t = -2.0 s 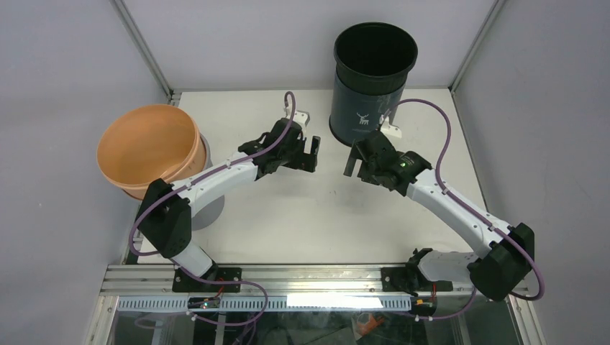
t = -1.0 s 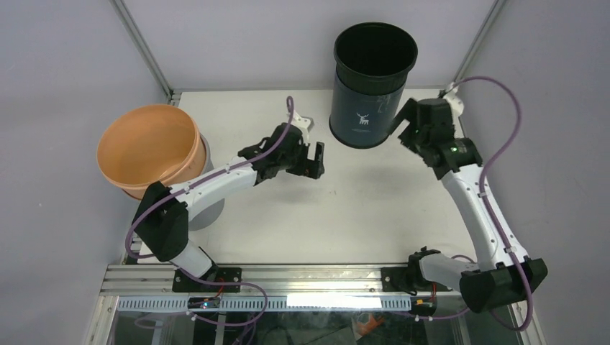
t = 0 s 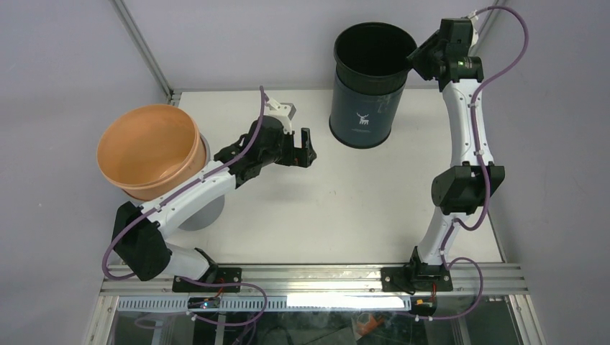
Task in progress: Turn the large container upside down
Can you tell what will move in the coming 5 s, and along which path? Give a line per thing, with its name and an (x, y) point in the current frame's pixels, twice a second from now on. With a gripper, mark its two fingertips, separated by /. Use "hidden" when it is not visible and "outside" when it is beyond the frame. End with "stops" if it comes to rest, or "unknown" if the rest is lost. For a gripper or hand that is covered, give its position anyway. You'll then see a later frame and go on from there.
black ribbed bin: (371, 78) (372, 74) (375, 53) (380, 23) (347, 60) (318, 151) (320, 163) (314, 168) (314, 169) (315, 168) (325, 167)
robot's left gripper: (289, 151)/(315, 155) (292, 127)/(319, 131) (292, 101)/(320, 104) (275, 93)/(303, 94) (216, 77)/(243, 68) (221, 82)/(246, 69) (237, 87)/(262, 79) (269, 85)/(296, 87) (340, 142)/(366, 161) (350, 181)/(352, 182) (350, 145)/(351, 146)
robot's right gripper: (410, 58)/(416, 66) (413, 61)/(413, 62) (422, 32)/(423, 33) (440, 5)/(441, 7) (388, 28)/(389, 29) (356, 122)/(358, 123) (360, 139)/(362, 140) (342, 122)/(367, 130) (426, 106)/(451, 124) (415, 116)/(439, 134) (433, 94)/(458, 112)

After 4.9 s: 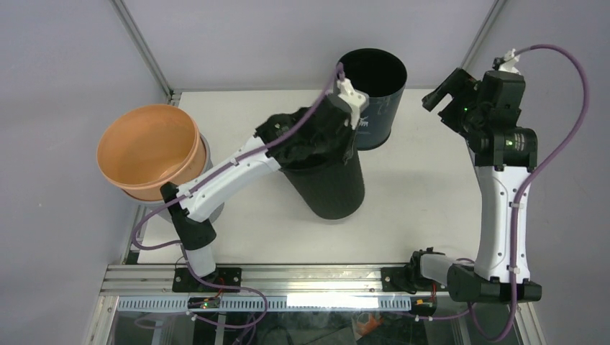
black ribbed bin: (319, 166) (359, 176) (355, 173) (350, 169) (346, 164) (342, 158) (337, 155) (326, 153) (321, 153) (321, 153) (304, 137)
orange bin: (162, 161) (162, 161) (162, 161) (162, 161) (162, 161) (162, 161) (159, 160) (153, 158) stops
light grey bin: (176, 180) (176, 180) (176, 180) (176, 180) (176, 180) (176, 180) (174, 179) (168, 177) stops
robot's left gripper: (349, 153)/(350, 154) (345, 137)/(345, 136) (331, 138)/(331, 138) (318, 137)/(318, 136) (314, 135)/(314, 134) (309, 131)/(309, 130) (302, 132)/(302, 131) (287, 131)/(291, 126) (279, 155)/(294, 143) (268, 112)/(287, 103) (262, 68)/(287, 62)
robot's right gripper: (427, 99)/(452, 117) (446, 91)/(474, 109) (406, 139)/(427, 157) (400, 149)/(420, 168) (395, 147)/(414, 165) (395, 150)/(414, 168) (393, 155)/(412, 173) (368, 159)/(383, 176) (355, 147)/(369, 163) (384, 151)/(398, 170) (323, 176)/(332, 184)

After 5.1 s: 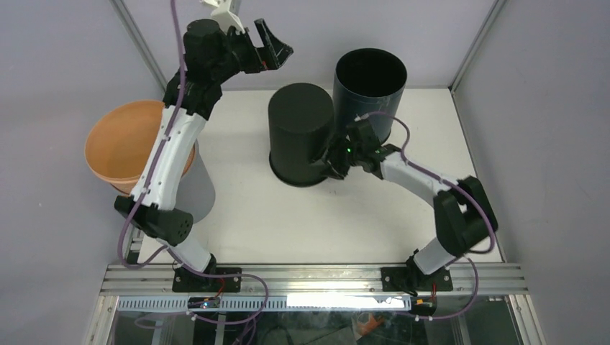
black ribbed bin: (300, 134) (289, 117) (285, 111) (285, 111) (285, 111) (285, 111) (285, 111) (283, 109) (278, 106) (273, 103) (264, 100)
dark blue bin with deer logo: (367, 98) (370, 93) (371, 91) (371, 96) (372, 104) (371, 131) (368, 149) (362, 150) (352, 139) (341, 128) (344, 103)
robot's left gripper: (263, 52)/(289, 48) (288, 73)/(314, 74) (321, 118)/(345, 122) (320, 123)/(344, 128) (342, 91)/(366, 101) (368, 95)/(390, 112) (375, 121)/(395, 143) (383, 153)/(401, 174) (381, 159)/(382, 159) (364, 108)/(364, 108) (335, 69)/(335, 68)
robot's right gripper: (311, 163)/(321, 172) (346, 92)/(363, 102) (398, 49)/(422, 60) (407, 79)/(417, 85) (411, 86)/(411, 86) (416, 116)/(416, 116) (408, 109)/(433, 125) (459, 98)/(485, 121) (451, 102)/(477, 124) (423, 97)/(440, 119) (394, 122)/(399, 137)

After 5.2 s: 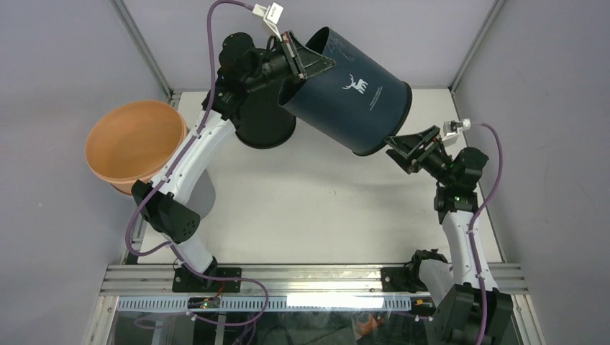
black ribbed bin: (260, 98) (260, 98) (260, 98) (260, 98) (260, 98) (260, 98) (260, 98) (260, 98) (261, 98) (262, 98) (276, 97)
dark blue bin with deer logo: (347, 91) (351, 97) (352, 93) (381, 147) (391, 147) (400, 139) (409, 131) (409, 131) (409, 123) (410, 104) (411, 92)
robot's left gripper: (334, 60)/(334, 60) (333, 59)/(333, 59) (328, 52)/(328, 51) (351, 113)/(362, 102) (352, 121)/(366, 114) (345, 115)/(362, 111) (304, 65)/(326, 60) (261, 66)/(287, 59) (236, 66)/(262, 56) (223, 77)/(247, 66) (229, 83)/(252, 72)
robot's right gripper: (386, 137)/(387, 149) (388, 133)/(388, 134) (397, 121)/(397, 121) (420, 131)/(420, 131) (448, 132)/(448, 132) (413, 117)/(413, 117) (364, 101)/(384, 102) (365, 133)/(389, 132) (370, 168)/(393, 173) (390, 117)/(411, 128) (395, 109)/(416, 121)

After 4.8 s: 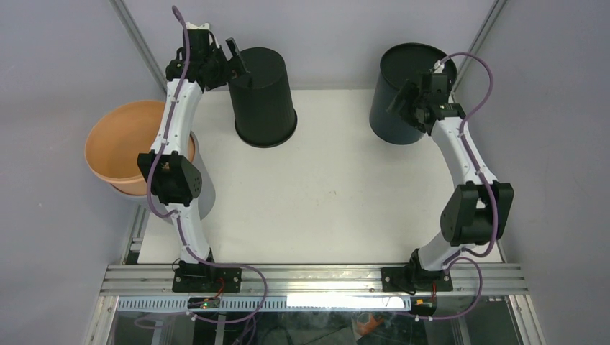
black ribbed bin: (262, 97) (302, 97) (349, 103) (361, 101) stops
dark blue bin with deer logo: (411, 92) (411, 92) (417, 92) (429, 91) stops
orange bin: (149, 156) (148, 155) (148, 154) (148, 154) (148, 154) (148, 154) (149, 154) (177, 143) (206, 133) (238, 121) (245, 119)
light grey bin: (165, 175) (164, 174) (164, 173) (164, 173) (164, 173) (164, 173) (165, 173) (191, 163) (218, 152) (248, 140) (255, 139)
robot's left gripper: (225, 82)/(249, 70) (266, 83)/(290, 78) (322, 87)/(344, 87) (338, 83)/(358, 82) (311, 78)/(337, 83) (240, 80)/(276, 82) (184, 104)/(221, 98) (169, 135)/(192, 128) (206, 123)/(208, 123) (276, 105)/(278, 105) (288, 107)/(290, 107)
robot's right gripper: (390, 110)/(411, 122) (401, 108)/(423, 120) (399, 113)/(421, 126) (387, 120)/(408, 131) (384, 113)/(404, 123) (350, 116)/(371, 122) (317, 125)/(338, 128) (313, 125)/(335, 128) (314, 128)/(335, 130) (298, 131)/(318, 137) (294, 126)/(304, 136)

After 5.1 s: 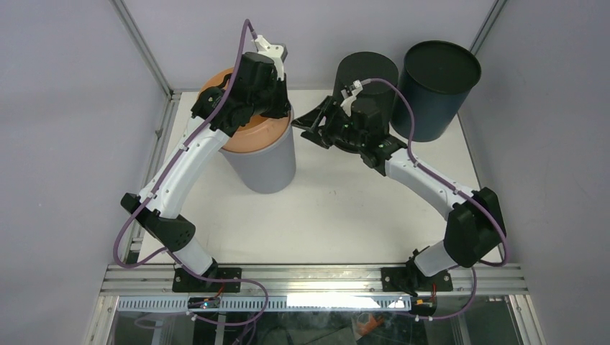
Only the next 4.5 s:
orange bin: (247, 118) (247, 115) (247, 107) (254, 91) (261, 73) (264, 57) (239, 45) (249, 70) (252, 95) (253, 103)
light grey bin: (256, 138) (259, 136) (259, 131) (259, 130) (259, 130) (268, 131) (320, 139) (347, 146) (352, 153) (350, 155)
robot's left gripper: (288, 107)/(290, 107) (290, 107)/(292, 107) (292, 100)/(293, 100) (290, 96)/(291, 96) (294, 79)/(296, 79) (286, 44)/(288, 44) (262, 29)/(263, 29) (263, 51)/(265, 51) (272, 70)/(273, 70) (264, 77)/(265, 77)
robot's right gripper: (292, 123)/(301, 133) (287, 125)/(290, 131) (288, 122)/(288, 122) (289, 120)/(289, 120) (288, 127)/(288, 127) (302, 135)/(302, 135) (355, 142)/(356, 142) (394, 156)/(394, 156) (397, 154)/(408, 165) (391, 141)/(404, 154)

